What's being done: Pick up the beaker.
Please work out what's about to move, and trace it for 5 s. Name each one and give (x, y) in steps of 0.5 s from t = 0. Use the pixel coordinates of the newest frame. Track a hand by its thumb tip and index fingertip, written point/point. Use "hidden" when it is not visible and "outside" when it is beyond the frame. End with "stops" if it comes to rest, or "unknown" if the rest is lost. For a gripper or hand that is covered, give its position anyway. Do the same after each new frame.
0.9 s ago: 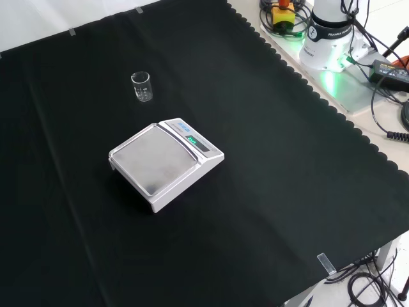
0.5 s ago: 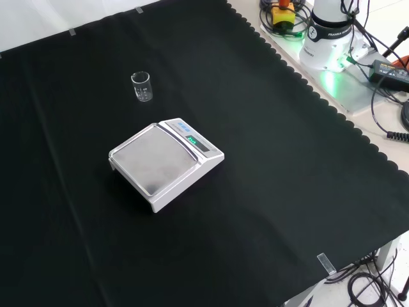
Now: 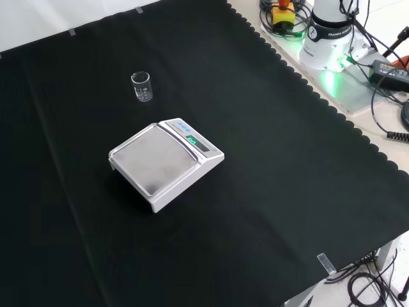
white and black robot hand: outside outside outside outside (143, 40)/(103, 32) (149, 64)/(112, 59) (151, 74)/(116, 70) (152, 80)/(118, 77) (152, 85)/(121, 82) (151, 88)/(124, 85) (151, 92)/(127, 89)

